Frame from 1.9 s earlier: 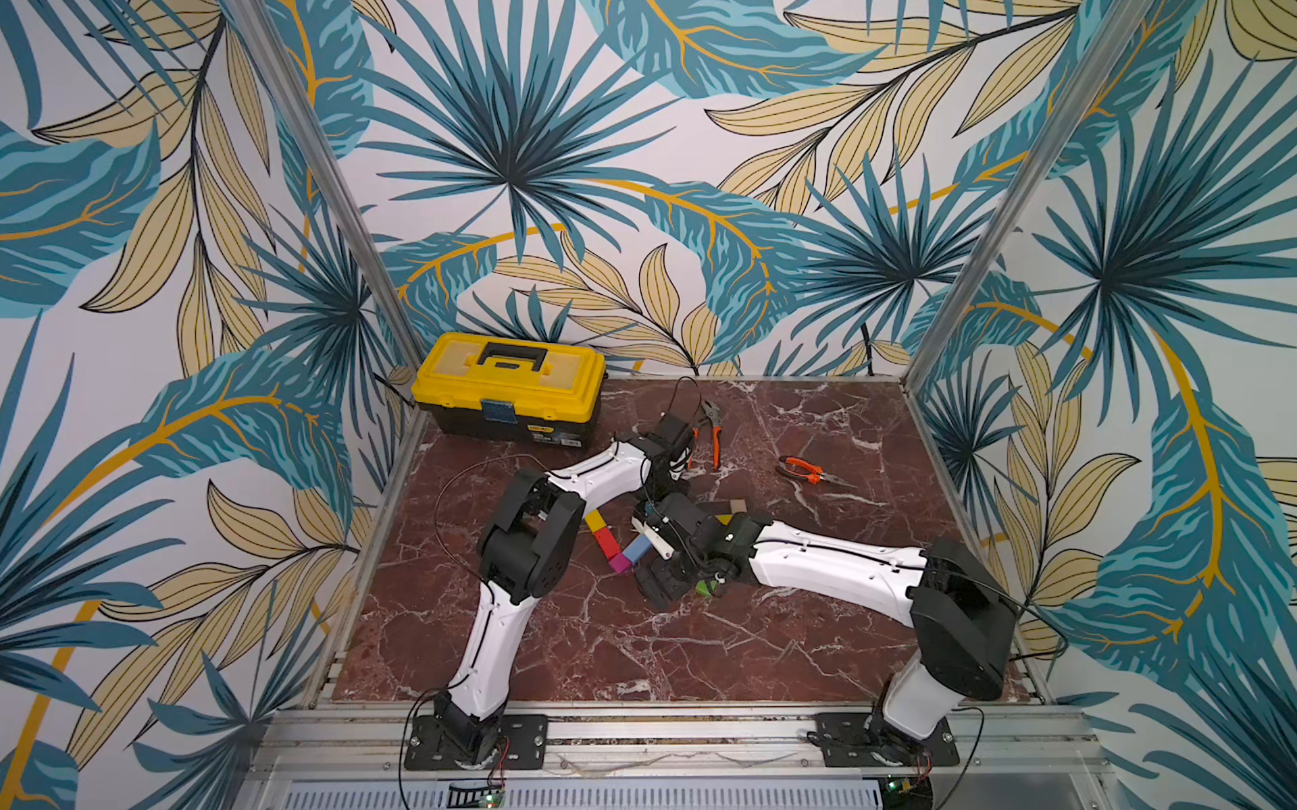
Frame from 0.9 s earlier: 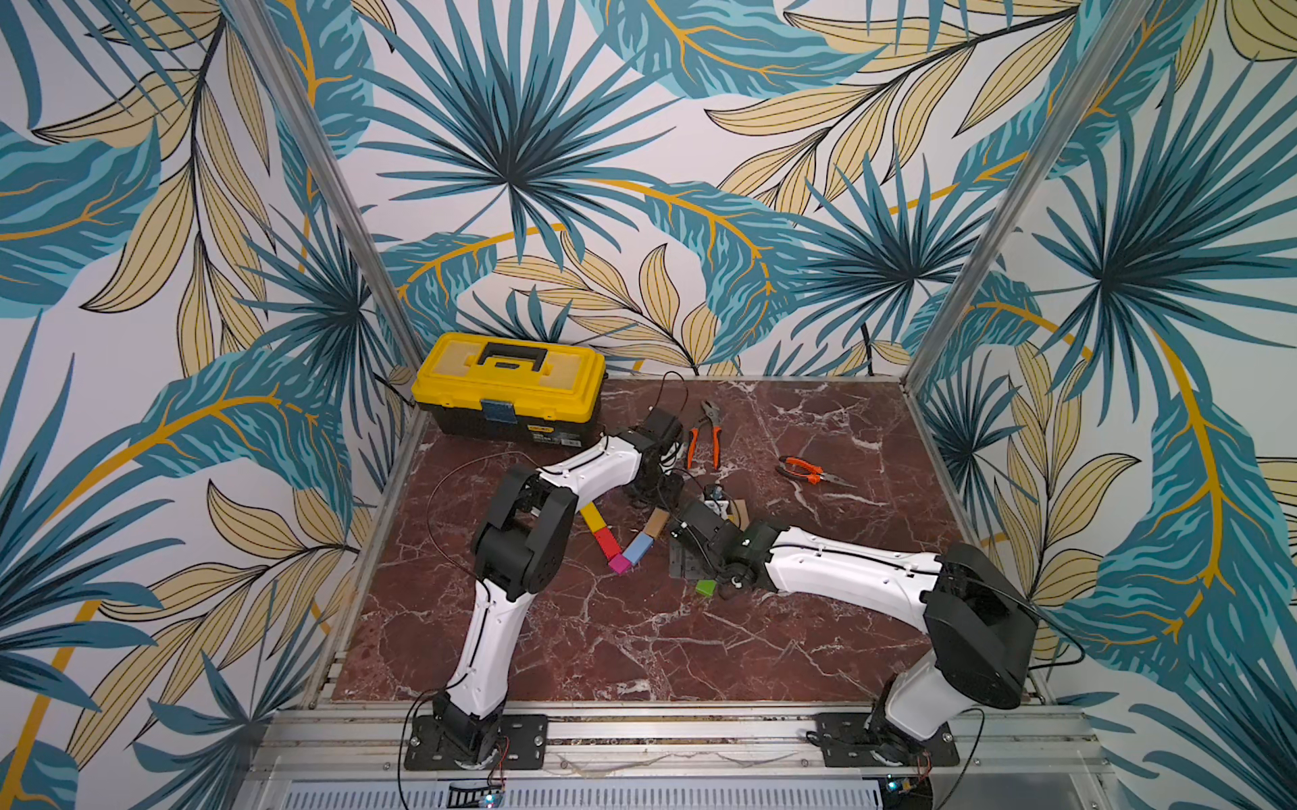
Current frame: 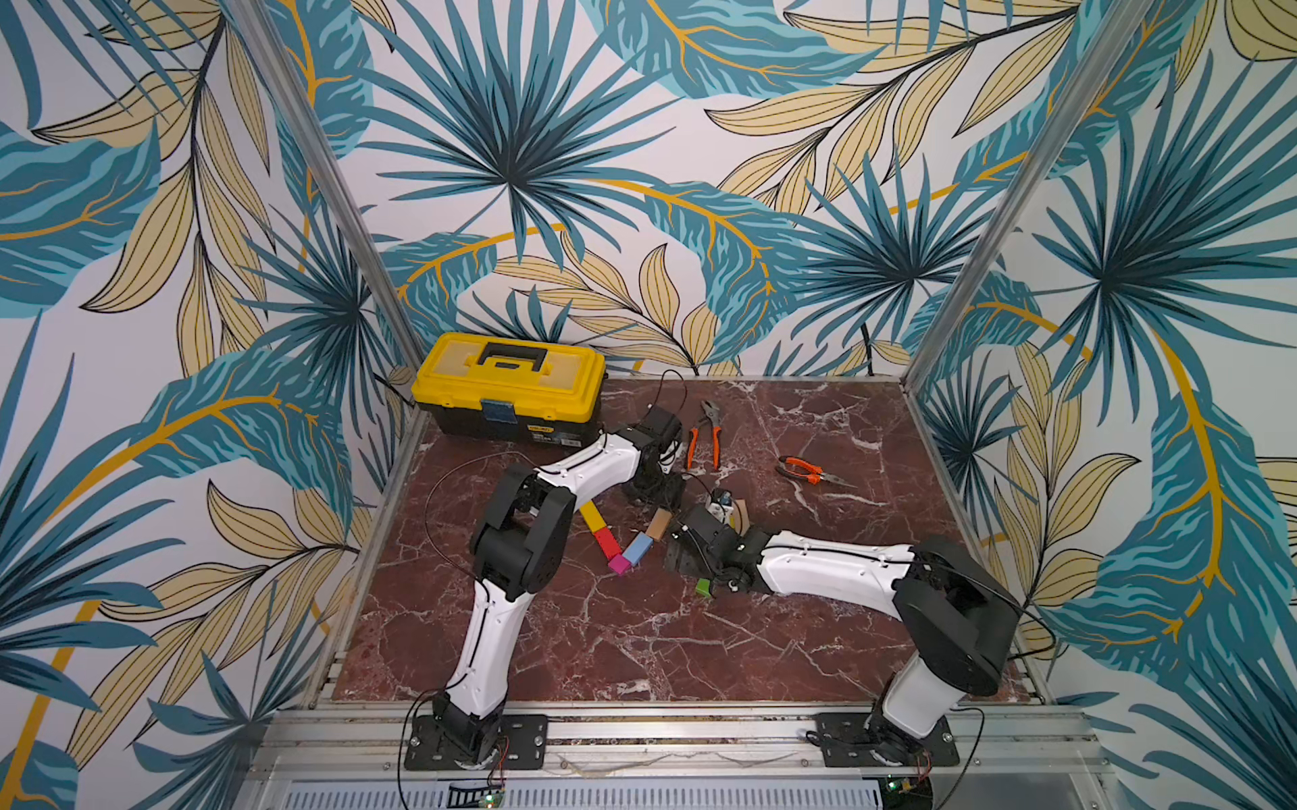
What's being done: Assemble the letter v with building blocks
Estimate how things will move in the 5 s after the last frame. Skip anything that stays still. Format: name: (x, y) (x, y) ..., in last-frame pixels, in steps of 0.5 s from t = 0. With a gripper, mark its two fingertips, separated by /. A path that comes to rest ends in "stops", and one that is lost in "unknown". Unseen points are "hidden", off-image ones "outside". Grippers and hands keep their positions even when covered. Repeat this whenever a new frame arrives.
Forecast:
left gripper: (648, 504)/(675, 510) (646, 498)/(675, 502) (646, 496)/(675, 502) (646, 495)/(673, 501) (645, 495)/(672, 501) (644, 493)/(671, 499) (642, 491)/(670, 497) (640, 488)/(669, 494) (639, 486)/(668, 492) stops
right gripper: (669, 545)/(677, 567) (661, 541)/(667, 563) (659, 539)/(667, 563) (659, 537)/(667, 561) (660, 536)/(667, 558) (660, 534)/(666, 556) (657, 531)/(663, 553) (656, 528)/(663, 550) (666, 524)/(672, 548) (675, 521)/(681, 545) (678, 519)/(685, 543)

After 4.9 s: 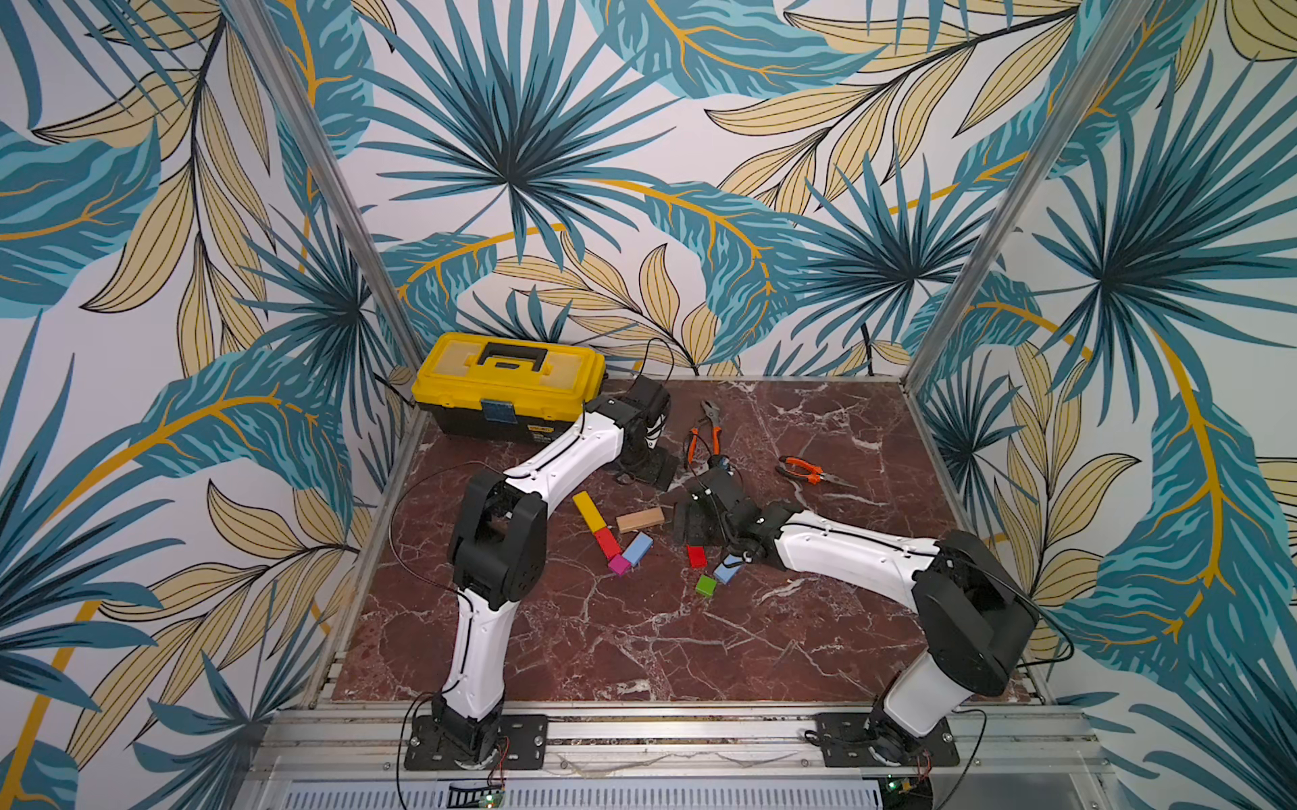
left gripper: (636, 482)/(667, 490) (610, 468)/(639, 475) (584, 454)/(610, 460) (563, 443)/(588, 448) stops
right gripper: (683, 518)/(689, 543) (660, 523)/(670, 546) (637, 527)/(651, 550) (616, 529)/(634, 553) (614, 525)/(631, 547) (613, 522)/(629, 541) (617, 517)/(633, 536) (620, 513)/(636, 530) (623, 508)/(639, 525) (633, 504)/(649, 519) (645, 507)/(665, 516)

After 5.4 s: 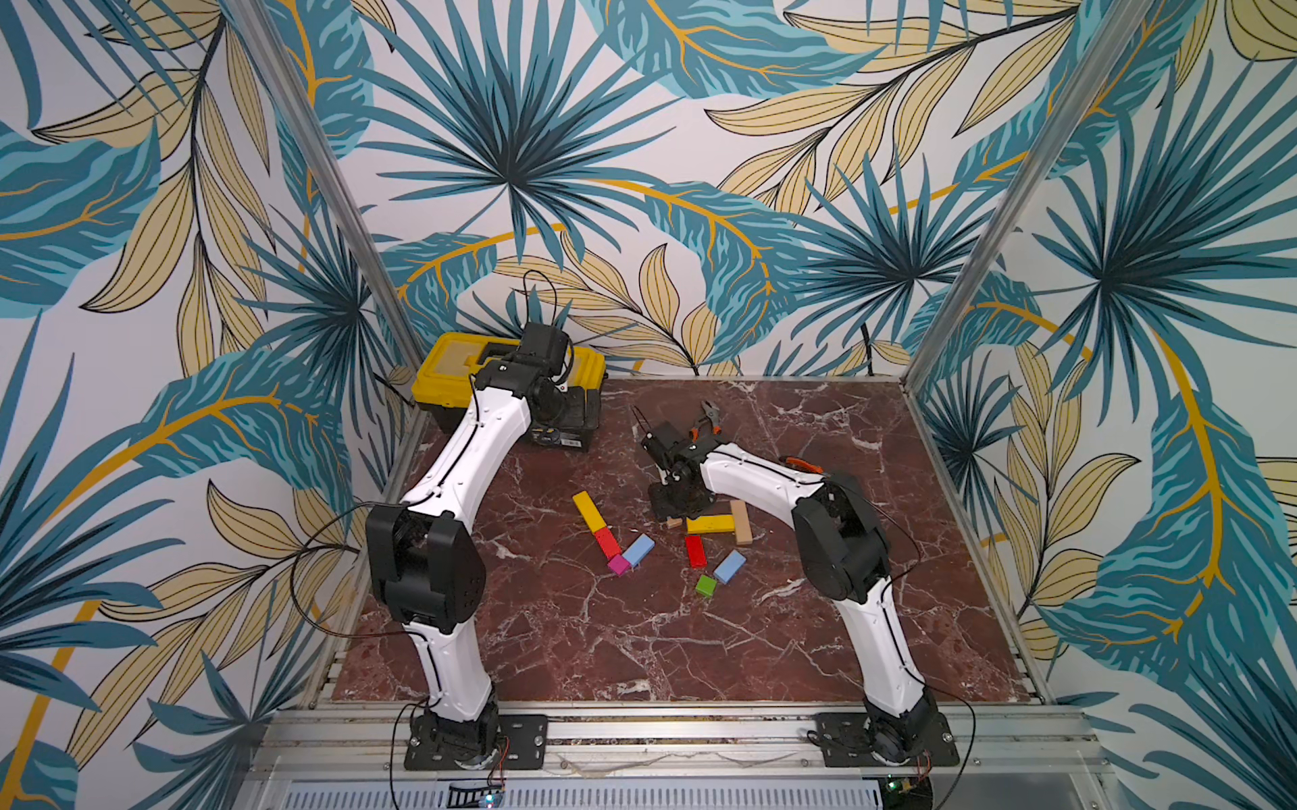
right gripper: (655, 512)/(679, 516) (653, 518)/(677, 524) (640, 524)/(665, 533) (638, 501)/(657, 511) (631, 477)/(646, 489) (629, 482)/(644, 494) (628, 486)/(642, 497) (629, 489)/(644, 500) (632, 492)/(646, 504) (636, 497)/(651, 509) (638, 502)/(655, 514)

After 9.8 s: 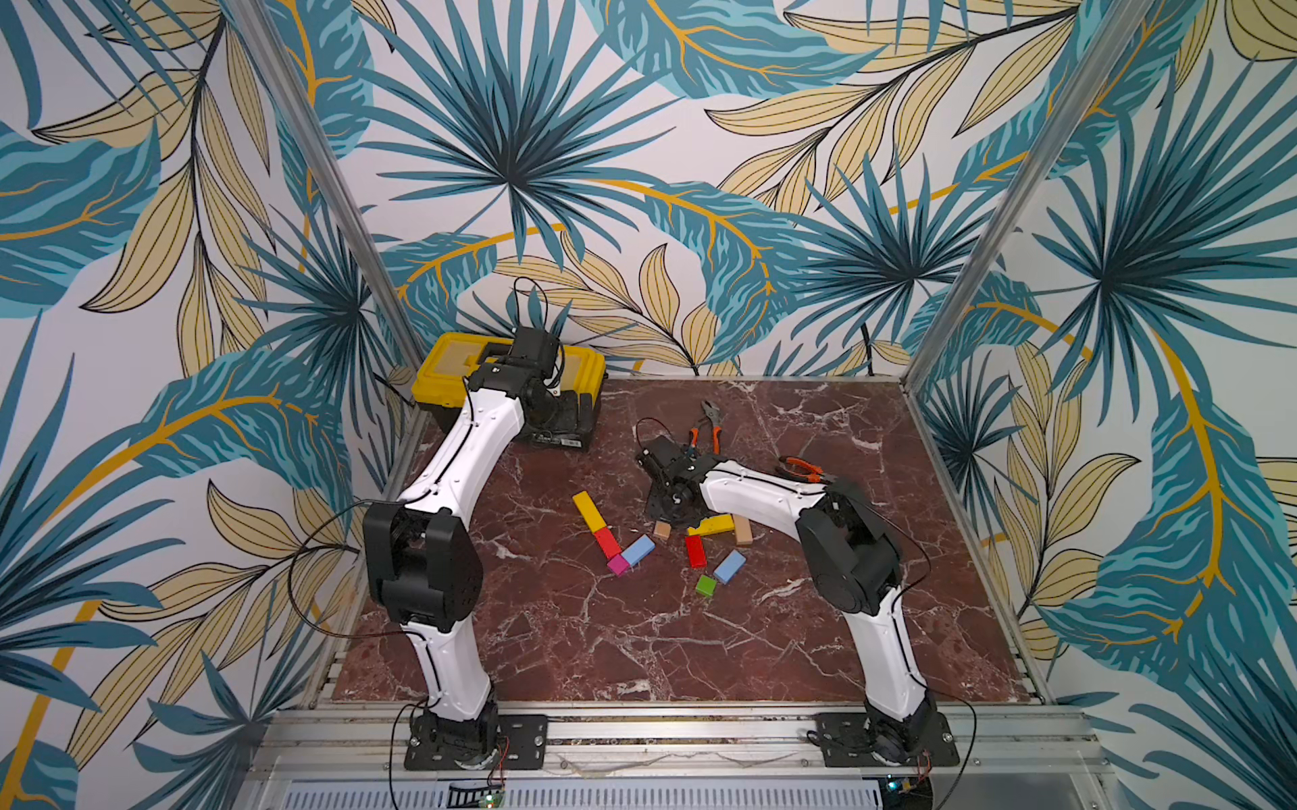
right gripper: (648, 516)/(677, 524) (646, 518)/(677, 529) (636, 527)/(668, 540) (633, 516)/(660, 529) (632, 500)/(653, 512) (641, 470)/(653, 482) (642, 481)/(656, 492) stops

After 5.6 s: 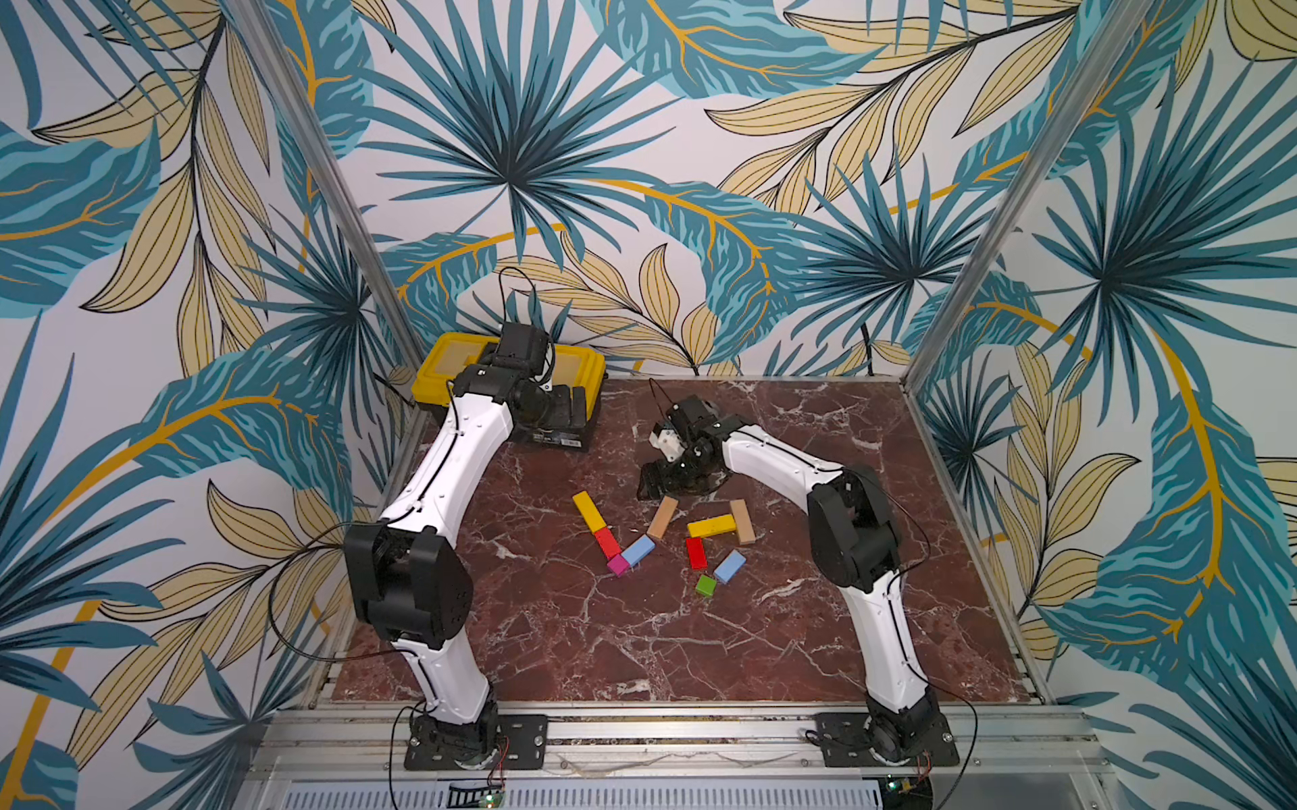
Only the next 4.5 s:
right gripper: (638, 490)/(653, 498) (638, 492)/(653, 500) (640, 497)/(655, 505) (641, 501)/(657, 509) (643, 501)/(659, 510) (638, 507)/(654, 523) (604, 553)/(625, 574) (588, 567)/(610, 588) stops

